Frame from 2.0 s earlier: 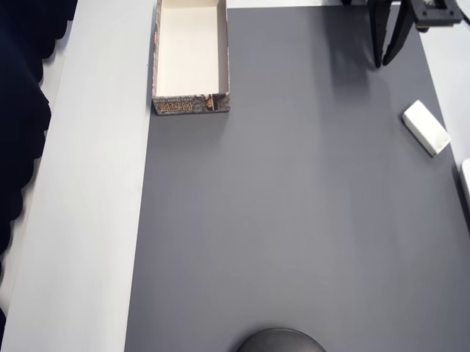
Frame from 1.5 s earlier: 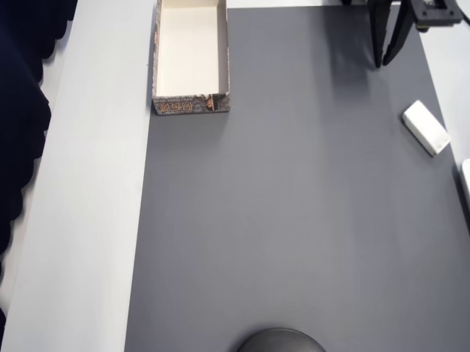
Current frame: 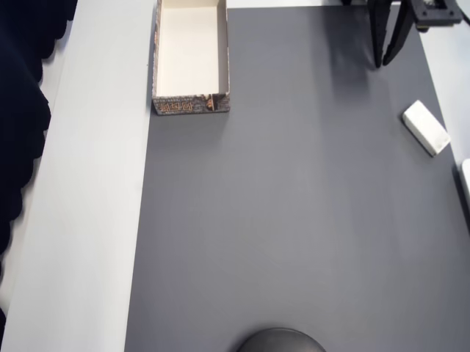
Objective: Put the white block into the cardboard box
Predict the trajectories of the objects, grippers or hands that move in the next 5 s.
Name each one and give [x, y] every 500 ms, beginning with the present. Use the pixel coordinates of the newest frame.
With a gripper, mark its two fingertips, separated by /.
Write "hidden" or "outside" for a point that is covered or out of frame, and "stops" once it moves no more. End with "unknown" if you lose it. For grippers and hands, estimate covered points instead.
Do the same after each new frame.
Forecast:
black robot gripper: [378, 67]/[385, 65] [392, 76]/[399, 74] [406, 86]/[413, 83] [417, 96]/[424, 93] [426, 108]/[432, 103] [431, 115]/[437, 109] [427, 116]/[439, 104] [422, 120]/[443, 101] [420, 128]/[444, 106] [418, 136]/[445, 112] [416, 140]/[445, 115]

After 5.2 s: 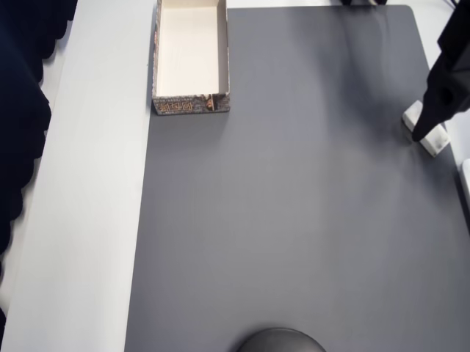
white block: [427, 128] [427, 128] [427, 128] [426, 132] [424, 126] [417, 75] [348, 36] [269, 9] [205, 3] [199, 26] [192, 50]
black robot gripper: [415, 141]/[444, 116] [415, 141]/[444, 116] [414, 141]/[443, 118] [416, 142]/[437, 126] [417, 134]/[434, 121] [406, 79]/[428, 65] [336, 36]/[360, 27] [268, 7]/[293, 3] outside outside [182, 51]/[203, 51]

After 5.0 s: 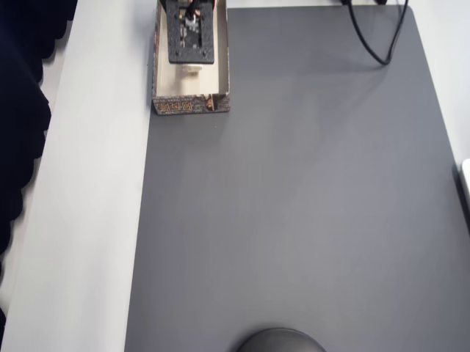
black robot gripper: [182, 51]/[203, 51] [179, 53]/[200, 53] [178, 53]/[205, 50] [179, 48]/[210, 44] [207, 33]/[235, 28] [270, 26]/[292, 21] [363, 39]/[373, 36] [388, 42]/[396, 40] [397, 43]/[404, 41] [380, 60]/[387, 58] [377, 71]/[385, 69]

